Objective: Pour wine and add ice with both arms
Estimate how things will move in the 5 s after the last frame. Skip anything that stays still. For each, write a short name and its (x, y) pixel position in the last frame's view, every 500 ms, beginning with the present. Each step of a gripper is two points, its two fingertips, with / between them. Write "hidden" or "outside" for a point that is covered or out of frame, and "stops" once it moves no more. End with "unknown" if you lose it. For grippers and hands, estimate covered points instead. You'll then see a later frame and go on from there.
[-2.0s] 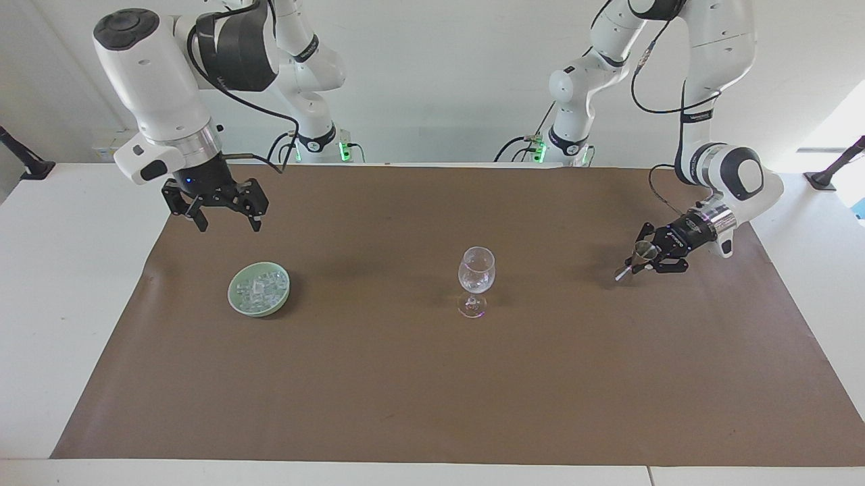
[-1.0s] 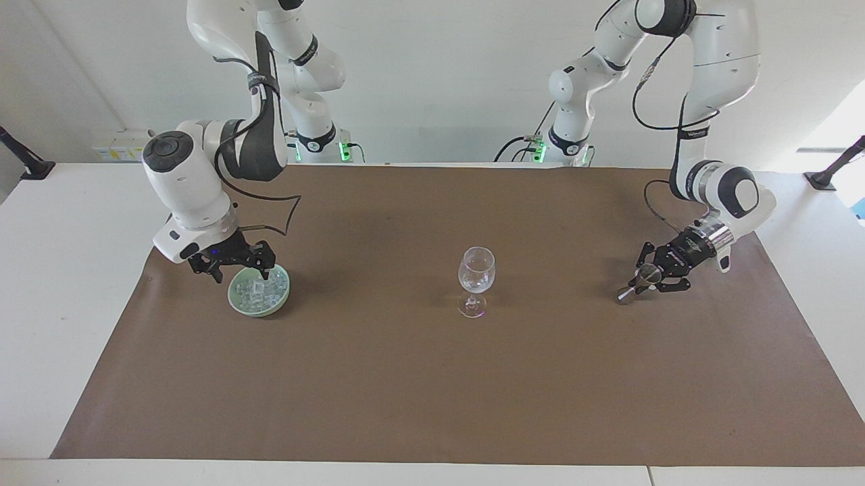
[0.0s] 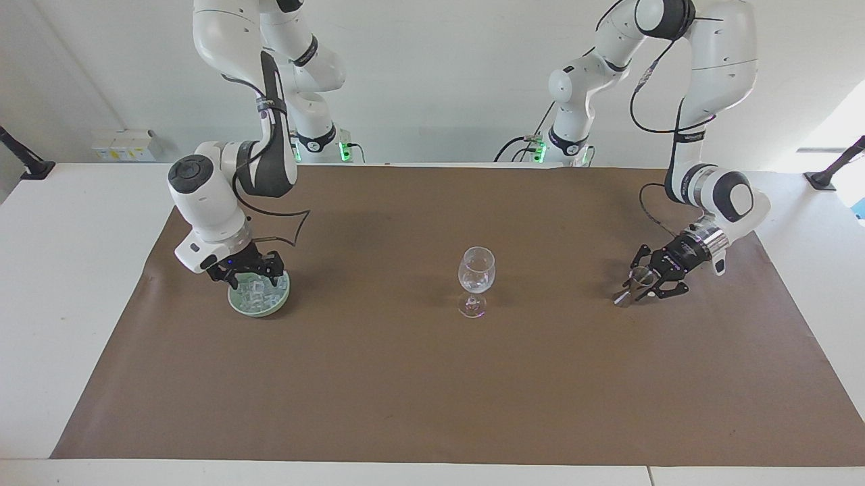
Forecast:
clear ice cube: (255, 286) (255, 286) (255, 286) (253, 285) (245, 279) (238, 266) (235, 239) (239, 211) (234, 199) (251, 203) (306, 201)
robot's left gripper: (639, 300)/(627, 287) (651, 305)/(629, 283) (671, 301)/(644, 272) (701, 290)/(676, 260) (737, 272)/(713, 244) (741, 251)/(726, 226) (729, 222)/(731, 203) (720, 204)/(742, 193) (690, 199)/(726, 192) (661, 188)/(703, 185) (656, 167)/(700, 164)
robot's right gripper: (237, 286)/(273, 284) (240, 287)/(271, 285) (252, 288)/(261, 287) (249, 286)/(259, 285) (241, 281)/(251, 280) (234, 271)/(245, 270) (232, 239)/(244, 238) (236, 212)/(248, 211) (231, 200)/(243, 200) (240, 205)/(253, 204) (307, 199)/(318, 199)

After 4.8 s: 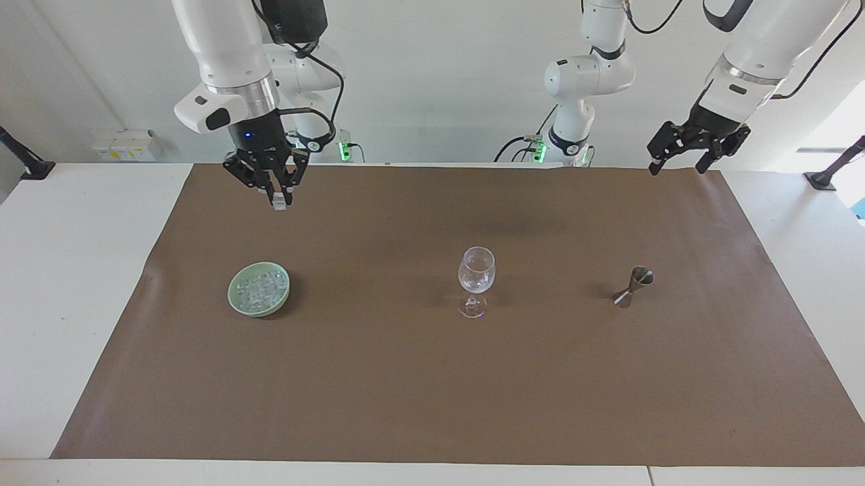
clear ice cube: (278, 200) (366, 202) (431, 208) (458, 227) (474, 243) (474, 247) (474, 266) (476, 277) stops
robot's left gripper: (655, 171)/(699, 169) (651, 163)/(696, 161) (638, 160)/(683, 160) (644, 161)/(689, 159) (648, 174)/(693, 172) (646, 177)/(691, 175) (650, 181)/(695, 179) (645, 189)/(689, 187) (649, 179)/(694, 178) (642, 177)/(688, 176) (642, 177)/(687, 176)
robot's right gripper: (276, 202)/(288, 201) (370, 201)/(381, 199) (431, 210)/(442, 208) (465, 232)/(475, 230) (471, 247)/(481, 246) (475, 250)/(486, 248) (458, 247)/(499, 241) (456, 246)/(498, 241) (380, 224)/(421, 223) (313, 194)/(356, 195) (284, 180)/(330, 180)

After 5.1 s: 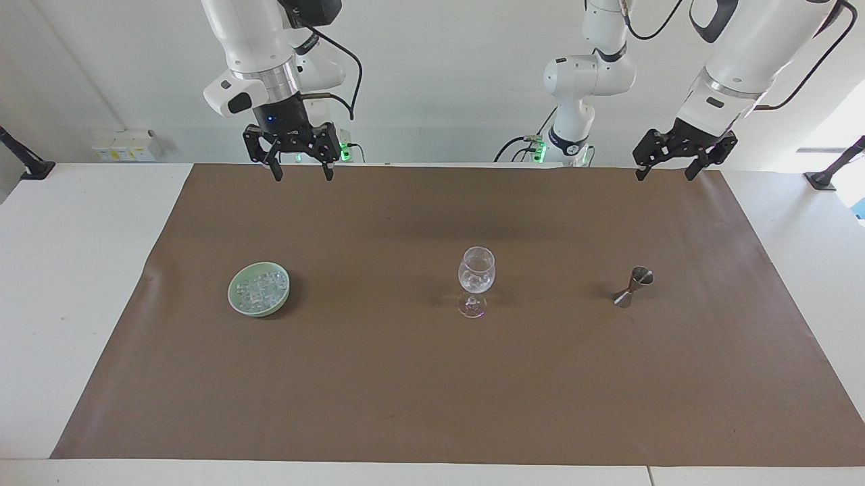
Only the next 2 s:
robot's right gripper: (281, 177)/(328, 177) (252, 154)/(303, 153) (242, 156)/(294, 154) (244, 159)/(295, 157) (237, 159)/(288, 157)

